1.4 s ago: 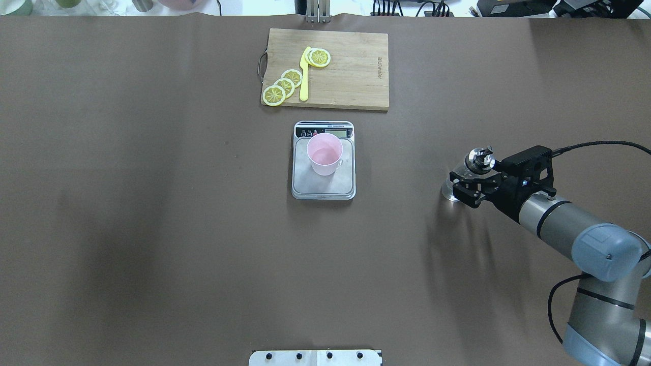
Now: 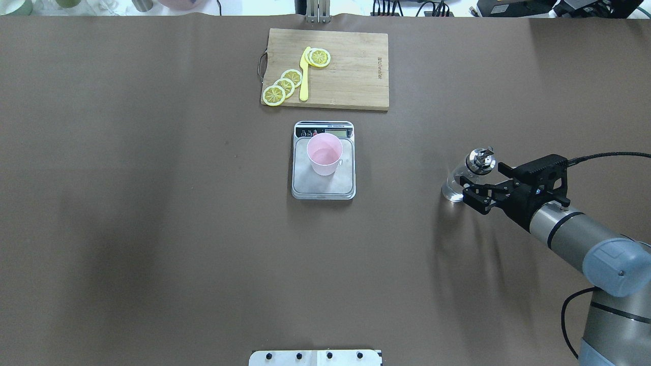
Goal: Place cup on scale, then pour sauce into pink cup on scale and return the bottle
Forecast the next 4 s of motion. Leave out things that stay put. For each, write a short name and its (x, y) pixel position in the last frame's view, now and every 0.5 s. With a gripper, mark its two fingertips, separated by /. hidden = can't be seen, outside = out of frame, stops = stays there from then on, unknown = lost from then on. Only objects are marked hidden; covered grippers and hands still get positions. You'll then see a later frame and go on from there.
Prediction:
robot's right gripper: (461, 179)/(496, 166) (458, 182)/(493, 170) (484, 203)/(520, 189) (519, 193)/(555, 179) (600, 143)/(637, 134) outside outside outside outside

